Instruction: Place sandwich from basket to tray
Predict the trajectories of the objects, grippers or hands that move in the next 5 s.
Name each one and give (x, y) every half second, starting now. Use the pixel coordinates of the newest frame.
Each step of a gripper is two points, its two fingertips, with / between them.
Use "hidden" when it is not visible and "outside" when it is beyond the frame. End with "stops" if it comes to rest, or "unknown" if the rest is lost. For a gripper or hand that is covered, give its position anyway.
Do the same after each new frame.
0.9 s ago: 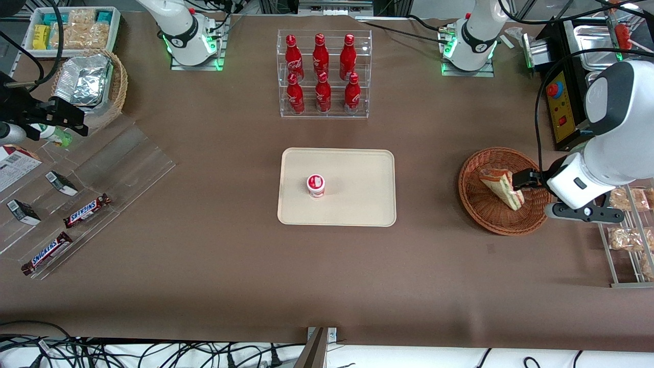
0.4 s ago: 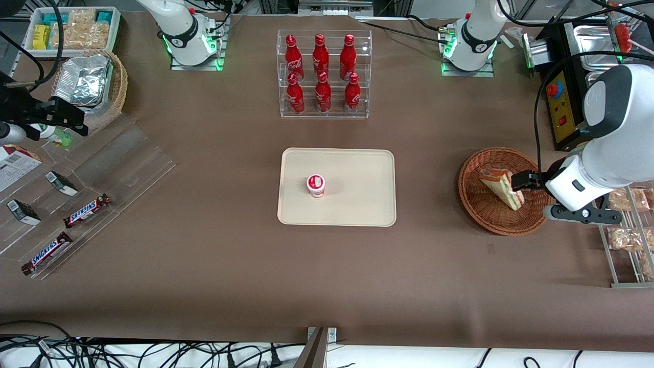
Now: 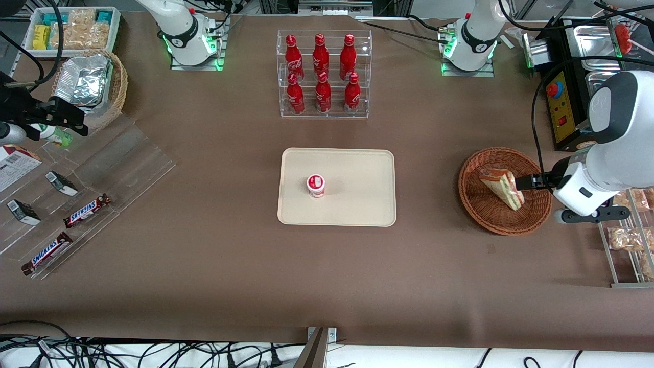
wrapped triangular sandwich: (503, 187) (503, 187) (503, 187) (503, 187) (502, 188) (502, 189) (501, 191) (509, 189) (484, 185) (431, 181) (384, 183)
gripper: (519, 187)/(555, 183) (516, 197)/(547, 184) (506, 196)/(532, 181) (495, 187)/(520, 172) (493, 185)/(516, 170) (498, 183)/(509, 175) (498, 183)/(505, 177) (505, 177)/(513, 174) (488, 173)/(499, 171) (432, 161)/(442, 160) (379, 165)/(389, 164)

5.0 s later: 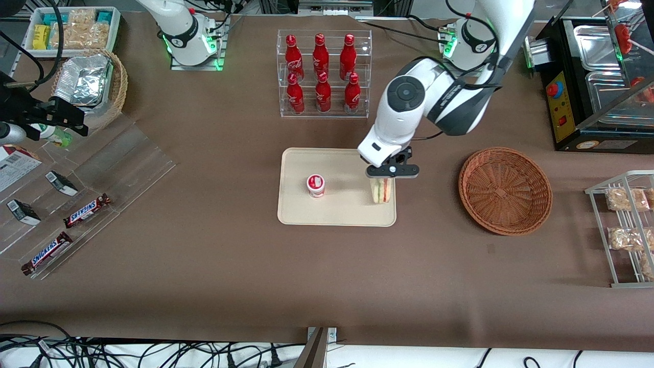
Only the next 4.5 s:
wrapped triangular sandwich: (380, 183) (373, 190) (368, 192) stops
gripper: (377, 165)/(387, 165) (367, 177)/(376, 176) (363, 179)/(372, 178) (360, 178)/(372, 177) (355, 177)/(376, 176) (354, 179)/(384, 174) (372, 192)/(404, 182) (436, 215)/(469, 203) (506, 204)/(543, 202) (539, 199)/(576, 204)

